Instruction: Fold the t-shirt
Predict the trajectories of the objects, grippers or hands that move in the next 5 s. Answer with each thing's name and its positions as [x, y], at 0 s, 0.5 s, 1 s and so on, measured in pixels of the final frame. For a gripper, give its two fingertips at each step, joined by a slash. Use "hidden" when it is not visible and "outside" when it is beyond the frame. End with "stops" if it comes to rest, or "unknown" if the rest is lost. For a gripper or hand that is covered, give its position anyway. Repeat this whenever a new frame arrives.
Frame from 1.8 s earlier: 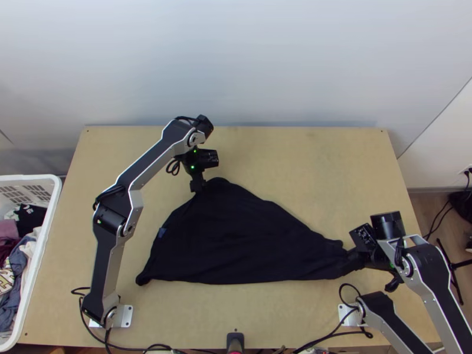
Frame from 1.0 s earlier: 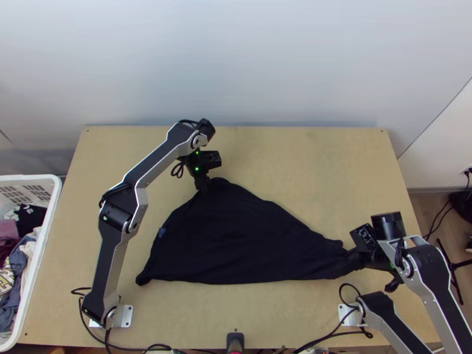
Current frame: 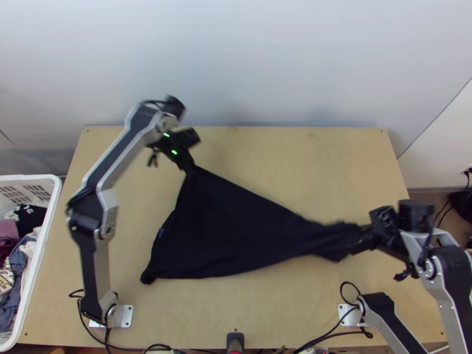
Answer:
dark navy t-shirt: [229, 231] [230, 185] [222, 164] [237, 210] [242, 229] [242, 230] [242, 230] [242, 230] [242, 230] [241, 230] [236, 221]
robot's left gripper: [195, 172]/[195, 172] [140, 111]/[140, 111] [86, 76]/[86, 76] [124, 176]/[124, 176] [126, 196]/[126, 196] [142, 199]/[142, 199] [142, 191]/[142, 191] [141, 191]/[141, 191] [139, 191]/[139, 191] [137, 194]/[137, 194] [132, 196]/[132, 196]
robot's right gripper: [355, 228]/[355, 228] [378, 187]/[378, 187] [391, 156]/[391, 156] [356, 221]/[356, 221] [332, 252]/[340, 247] [317, 251]/[335, 236] [304, 251]/[313, 240] [291, 259]/[298, 248] [288, 254]/[289, 252] [289, 254]/[295, 246] [293, 254]/[296, 250]

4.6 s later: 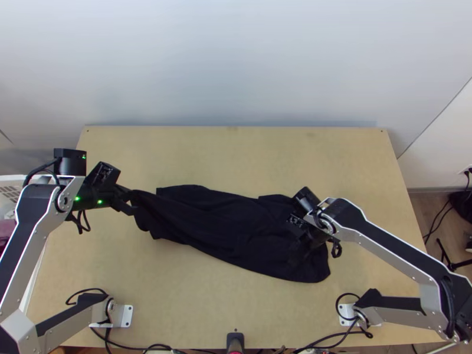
dark navy t-shirt: [241, 230] [235, 219] [228, 207] [222, 196] [220, 217] [219, 237] [214, 239] [217, 216] [224, 199] [226, 202] [226, 210]
robot's left gripper: [136, 195]/[136, 195] [132, 197]/[132, 197] [127, 196]/[127, 196] [86, 165]/[86, 165] [62, 152]/[62, 152] outside [79, 174]/[79, 174] [100, 157]/[100, 157] [120, 142]/[120, 142] [124, 158]/[124, 158] [129, 184]/[129, 184]
robot's right gripper: [291, 255]/[296, 247] [293, 253]/[294, 251] [295, 237]/[295, 237] [341, 184]/[341, 184] [400, 197]/[400, 197] [453, 204]/[453, 204] [359, 183]/[359, 183] [329, 150]/[329, 150] [320, 130]/[320, 130] [316, 148]/[316, 148] [321, 177]/[321, 177]

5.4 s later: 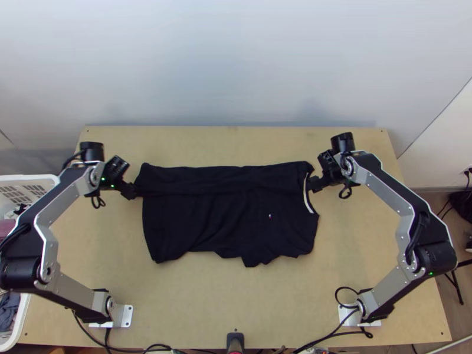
robot's left gripper: [119, 177]/[135, 189] [110, 185]/[128, 205] [147, 228]/[154, 255] [154, 243]/[162, 269] [155, 243]/[165, 264] [156, 244]/[165, 263] [159, 250]/[163, 259] [160, 248]/[160, 248] [144, 248]/[144, 248] [133, 259]/[133, 259] [131, 250]/[131, 250]
robot's right gripper: [311, 185]/[328, 177] [318, 202]/[338, 189] [318, 241]/[333, 221] [312, 258]/[324, 236] [301, 260]/[313, 237] [292, 263]/[302, 240] [285, 257]/[292, 242] [288, 251]/[288, 250] [298, 257]/[298, 257] [303, 261]/[303, 261] [304, 257]/[304, 257]

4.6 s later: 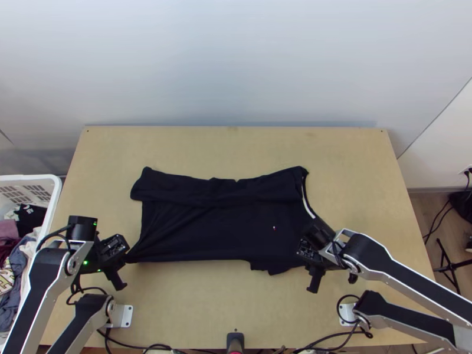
dark navy t-shirt: [225, 221] [225, 216] [225, 210] [225, 206] stops
robot's left gripper: [130, 259]/[130, 259] [132, 242]/[132, 242] [132, 207]/[132, 207] [138, 199]/[138, 199] [130, 191]/[140, 198] [114, 175]/[134, 184] [118, 195]/[135, 206] [123, 196]/[138, 199] [130, 202]/[143, 200] [133, 202]/[147, 200] [140, 204]/[156, 204]
robot's right gripper: [304, 262]/[305, 262] [303, 250]/[303, 250] [290, 212]/[290, 211] [286, 192]/[286, 192] [284, 193]/[287, 188] [290, 189]/[305, 174] [297, 189]/[315, 174] [289, 185]/[300, 176] [274, 189]/[274, 189] [270, 193]/[270, 193] [270, 196]/[271, 196]

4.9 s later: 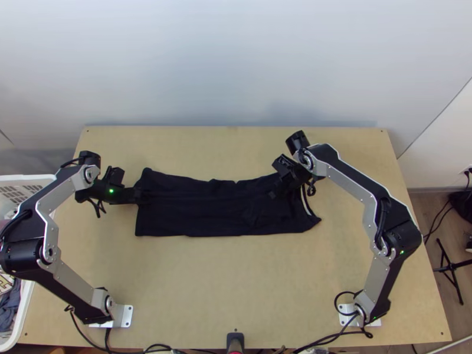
dark navy t-shirt: [225, 205] [227, 204] [229, 203] [232, 202] [246, 197] [262, 197] [271, 199] [277, 201] stops
robot's left gripper: [138, 204]/[153, 203] [153, 206]/[166, 204] [164, 202]/[165, 202] [172, 183]/[172, 183] [205, 169]/[205, 169] [258, 178]/[259, 178] [299, 190]/[300, 190] [294, 199]/[307, 206] [264, 194]/[277, 202] [245, 205]/[250, 210] [242, 206]/[246, 210]
robot's right gripper: [270, 195]/[271, 195] [270, 198]/[270, 198] [269, 200]/[269, 199] [270, 199]/[270, 199] [279, 189]/[279, 189] [318, 186]/[318, 186] [331, 203]/[331, 203] [334, 205]/[334, 204] [332, 199]/[333, 198] [296, 176]/[297, 176] [276, 191]/[276, 191]

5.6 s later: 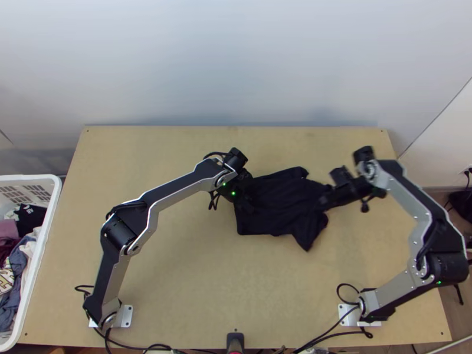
dark navy t-shirt: [282, 205] [279, 208] [279, 208] [279, 208] [279, 208] [279, 208] [279, 208] [291, 203] [318, 188] [344, 176] [360, 172]
robot's left gripper: [239, 206]/[243, 210] [234, 194]/[245, 205] [219, 177]/[235, 188] [200, 181]/[216, 191] [190, 188]/[206, 198] [176, 186]/[193, 195] [156, 183]/[175, 189] [148, 184]/[167, 189] [142, 185]/[161, 190] [140, 185]/[160, 190] [139, 189]/[158, 194]
robot's right gripper: [311, 208]/[313, 208] [319, 213]/[330, 214] [311, 211]/[324, 214] [295, 207]/[309, 209] [321, 201]/[338, 200] [288, 213]/[301, 204] [269, 212]/[272, 209] [265, 206]/[265, 205] [297, 184]/[298, 184] [338, 171]/[338, 171] [361, 163]/[362, 164]

